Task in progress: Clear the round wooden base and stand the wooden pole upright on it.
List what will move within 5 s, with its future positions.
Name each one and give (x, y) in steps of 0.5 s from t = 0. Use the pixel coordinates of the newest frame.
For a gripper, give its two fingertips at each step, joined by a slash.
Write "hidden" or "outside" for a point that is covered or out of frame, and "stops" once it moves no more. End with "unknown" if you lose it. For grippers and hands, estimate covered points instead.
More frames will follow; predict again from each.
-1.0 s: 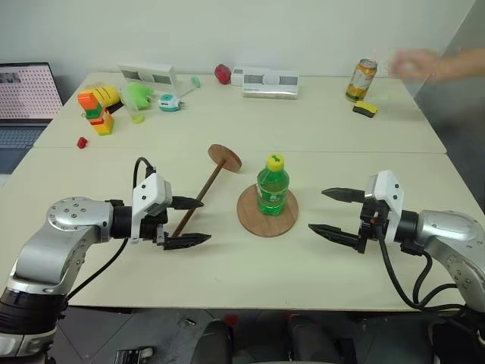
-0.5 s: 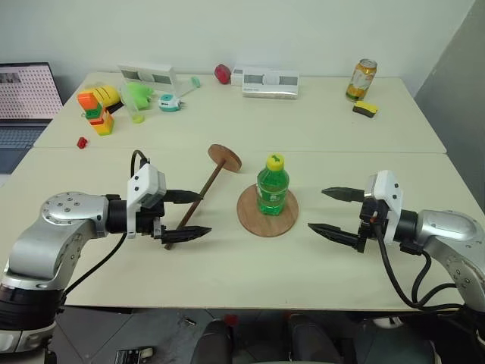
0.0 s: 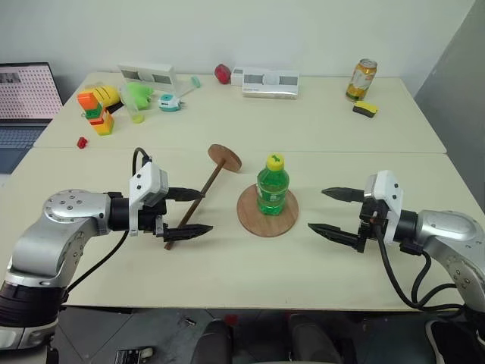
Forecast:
green plastic bottle with yellow cap: (273, 187) (273, 187) (273, 186) (275, 183) (330, 139) (337, 140) (337, 140) (337, 140) (337, 140) (339, 140) (344, 141)
wooden pole with round top: (208, 184) (208, 184) (208, 184) (208, 184) (208, 184) (208, 184) (208, 184) (208, 184) (208, 184) (204, 182) (196, 177)
left gripper: (205, 196)/(214, 227) (207, 195)/(215, 227) (208, 194)/(216, 226) (206, 193)/(214, 224) (206, 192)/(215, 223) (207, 189)/(217, 219) (196, 181)/(208, 210) (181, 172)/(195, 198) (174, 202)/(183, 212) (188, 205)/(192, 214) (194, 190)/(198, 196)
right gripper: (321, 191)/(308, 224) (300, 186)/(285, 216) (279, 179)/(263, 202) (273, 176)/(256, 193) (331, 136)/(313, 144) (339, 145)/(319, 152) (331, 156)/(314, 172) (322, 171)/(308, 197) (304, 184)/(293, 217) (293, 181)/(282, 214) (286, 179)/(274, 213)

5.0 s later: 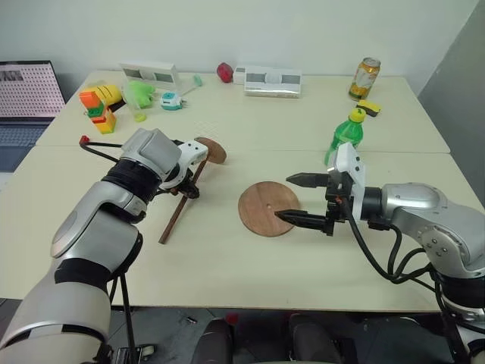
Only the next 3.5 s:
wooden pole with round top: (196, 177) (202, 166) (235, 57) (286, 111) (282, 128) (280, 133) (271, 137) (269, 139)
left gripper: (194, 190)/(198, 196) (199, 180)/(202, 187) (252, 99)/(256, 104) (293, 148)/(297, 155) (287, 160)/(290, 167) (286, 163)/(290, 170) (279, 170)/(282, 177) (269, 188)/(274, 198)
right gripper: (286, 179)/(274, 213) (285, 180)/(274, 215) (293, 185)/(281, 220) (318, 196)/(303, 226) (316, 198)/(302, 227) stops

